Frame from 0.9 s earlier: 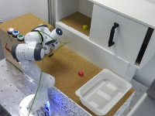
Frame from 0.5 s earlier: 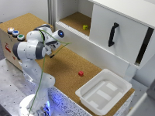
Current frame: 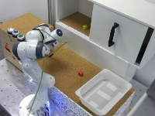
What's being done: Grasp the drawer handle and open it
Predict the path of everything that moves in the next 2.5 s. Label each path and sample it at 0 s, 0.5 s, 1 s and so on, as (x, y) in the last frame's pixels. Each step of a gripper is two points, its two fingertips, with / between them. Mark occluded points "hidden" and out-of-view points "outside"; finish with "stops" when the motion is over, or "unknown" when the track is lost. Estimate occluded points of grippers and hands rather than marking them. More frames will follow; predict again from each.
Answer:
gripper: (48, 46)/(43, 40) (48, 47)/(42, 40) (47, 46)/(42, 40) (47, 46)/(43, 41) (46, 44)/(44, 42) (46, 44)/(44, 42)

